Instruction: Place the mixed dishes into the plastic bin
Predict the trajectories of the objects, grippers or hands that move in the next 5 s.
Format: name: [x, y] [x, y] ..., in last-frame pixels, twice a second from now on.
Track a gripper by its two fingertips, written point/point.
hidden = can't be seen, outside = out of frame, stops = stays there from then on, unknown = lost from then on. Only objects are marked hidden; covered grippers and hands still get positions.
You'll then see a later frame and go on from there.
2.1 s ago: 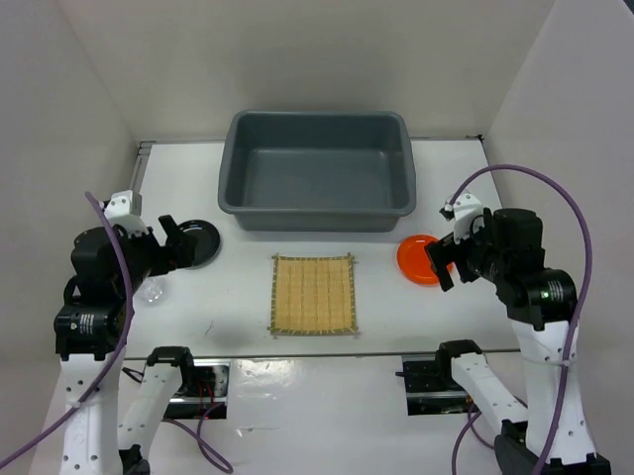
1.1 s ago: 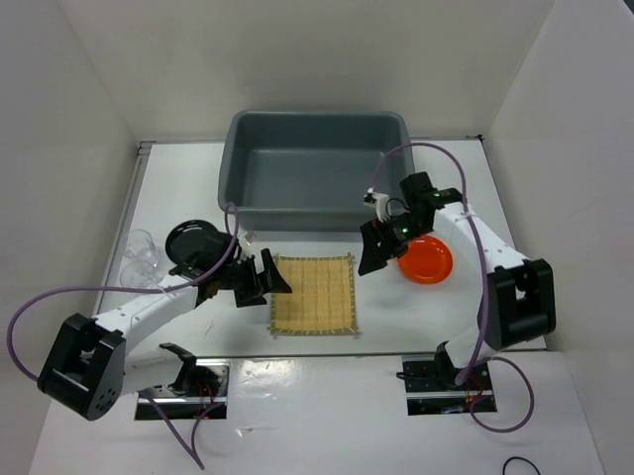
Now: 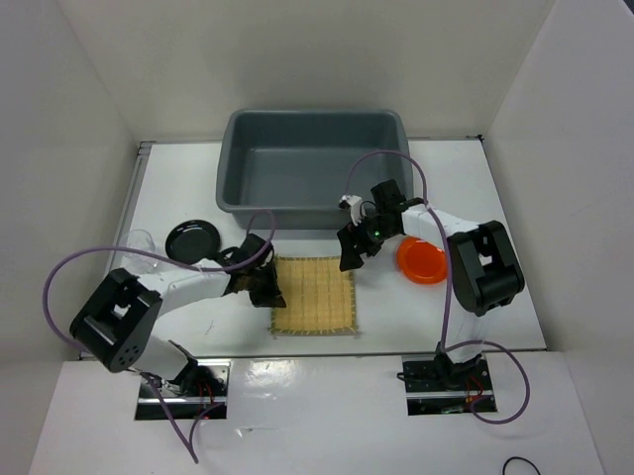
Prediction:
square bamboo mat: [313, 295] [324, 295] [335, 296] [339, 295] [339, 295] [339, 295] [339, 295] [339, 294] [342, 291] [346, 290] [346, 300]
robot's left gripper: [284, 304]/[284, 304] [309, 305]/[309, 305] [319, 307]/[319, 307] [324, 307]/[324, 307] [305, 296]/[305, 296] [289, 318]/[289, 318] [287, 314]/[287, 314] [299, 307]/[299, 307] [309, 312]/[309, 312] [322, 314]/[322, 314] [328, 324]/[328, 324]
robot's right gripper: [340, 269]/[355, 254] [339, 267]/[352, 252] [349, 267]/[362, 249] [356, 269]/[367, 249] [357, 268]/[366, 248] [358, 270]/[367, 249] [360, 270]/[368, 249] [360, 270]/[368, 249] [360, 271]/[367, 251] [360, 272]/[362, 255] [371, 276]/[371, 273]

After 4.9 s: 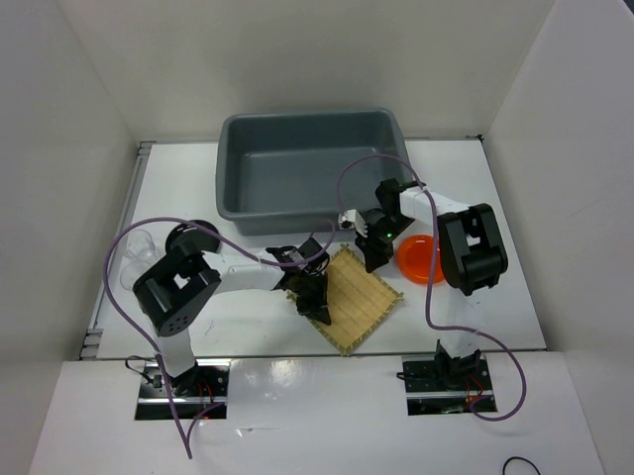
square bamboo mat: [346, 299] [348, 302] [343, 297] [342, 299] [342, 299] [347, 289] [346, 286] [347, 286] [356, 282] [362, 281] [358, 228]
robot's left gripper: [328, 322]/[328, 322] [330, 324]/[330, 324] [315, 311]/[315, 311] [303, 301]/[304, 301] [293, 333]/[297, 332] [298, 305]/[303, 304] [300, 306]/[303, 306] [313, 290]/[313, 290] [332, 308]/[332, 308] [331, 305]/[333, 304] [285, 255]/[296, 251]
robot's right gripper: [367, 274]/[367, 269] [374, 291]/[376, 273] [396, 262]/[402, 254] [390, 277]/[399, 267] [378, 286]/[383, 283] [376, 281]/[381, 279] [374, 277]/[378, 276] [375, 276]/[378, 275] [366, 280]/[368, 280] [372, 279]/[372, 279] [382, 173]/[383, 172]

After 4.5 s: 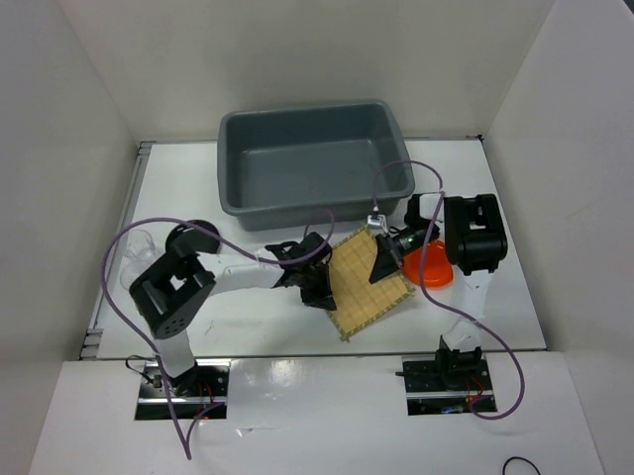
square bamboo mat: [363, 282] [358, 229] [353, 177] [349, 141] [341, 156] [332, 171] stops
orange plate: [429, 262] [429, 262] [429, 262] [429, 262] [429, 262] [429, 262] [429, 262] [429, 262] [420, 264] [435, 220] [376, 162]
robot's left gripper: [334, 308]/[335, 307] [287, 251]/[297, 247] [269, 268]/[285, 264] [262, 262]/[285, 254] [262, 259]/[293, 248] [257, 257]/[288, 247] [235, 241]/[267, 230] [237, 251]/[268, 241] [232, 259]/[263, 247] stops
robot's right gripper: [370, 280]/[370, 280] [383, 182]/[383, 181] [360, 135]/[360, 135] [361, 147]/[361, 147] [351, 161]/[363, 162] [358, 147]/[379, 147] [447, 186]/[472, 182] [447, 256]/[464, 261] [434, 270]/[434, 270] [475, 227]/[475, 227] [403, 127]/[403, 127]

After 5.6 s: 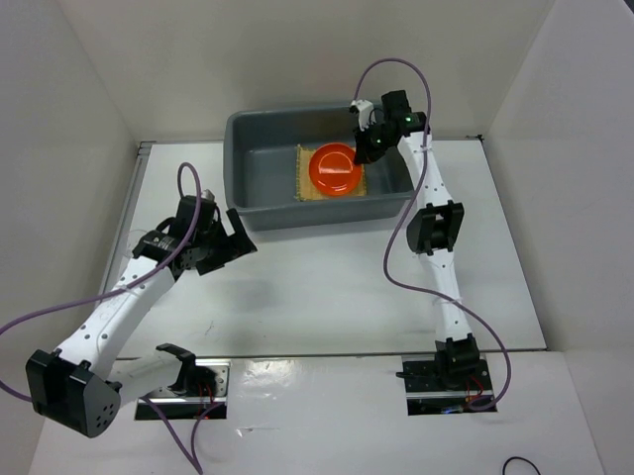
black plate: hidden hidden [192, 242] [192, 242] [198, 243] [228, 262] [228, 265] [232, 263] [237, 251] [224, 226] [261, 175]
robot's left gripper: [224, 262]/[254, 248] [222, 266]/[252, 251] [177, 251]/[203, 227] [191, 257]/[198, 252] [216, 247]/[216, 247] [242, 274]/[244, 272] [203, 265]/[224, 249] [197, 283]/[217, 265] [230, 275]/[230, 275] [215, 253]/[215, 253] [229, 200]/[229, 200]
robot's right gripper: [354, 162]/[354, 162] [349, 167]/[371, 156] [392, 130]/[417, 112] [401, 168]/[424, 153] [408, 182]/[432, 167] [408, 183]/[431, 168] [406, 190]/[427, 175] [406, 190]/[428, 176] [407, 190]/[429, 176] [411, 203]/[433, 190] [434, 245]/[464, 235]

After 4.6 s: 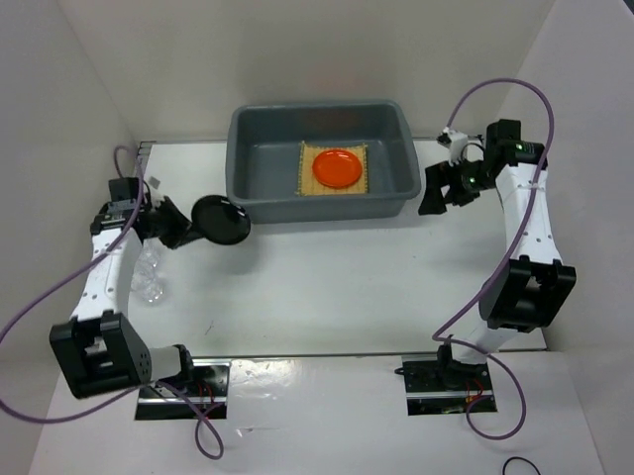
black plate: [221, 220] [275, 160] [333, 136] [344, 158] stops
clear plastic cup: [142, 249] hidden [142, 249] [142, 249] [142, 249] [142, 249] [142, 249] [142, 249] [142, 217] [214, 141] [267, 156]
robot's left gripper: [206, 233]/[206, 233] [236, 185]/[236, 185] [317, 151]/[317, 151] [323, 177]/[323, 177] [323, 178]/[337, 158] [263, 141]/[291, 126] [138, 255]/[162, 230] [140, 247]/[164, 225] [159, 228]/[160, 227] [188, 104]/[189, 104] [295, 179]/[296, 179]
robot's right gripper: [419, 211]/[442, 201] [435, 245]/[466, 236] [447, 242]/[482, 236] [462, 245]/[498, 240] [462, 247]/[498, 243] [454, 248]/[489, 243] [447, 249]/[480, 242] [446, 250]/[479, 243] [447, 254]/[480, 247] [446, 260]/[479, 252] [443, 260]/[476, 250]

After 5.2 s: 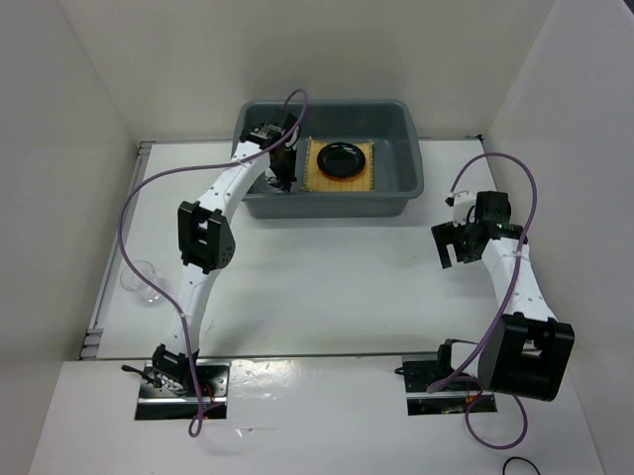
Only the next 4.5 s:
clear plastic cup: [143, 282] [143, 282] [143, 282] [143, 282] [143, 282] [138, 238] [165, 132] [261, 137] [270, 163] [273, 177]
robot's left gripper: [287, 190]/[288, 190] [280, 192]/[302, 194] [202, 124]/[238, 112] [122, 245]/[147, 219] [142, 272]/[167, 249] [157, 252]/[160, 250] [145, 110]/[146, 107] [273, 134]/[275, 133] [286, 172]/[289, 172] [264, 160]/[292, 158]

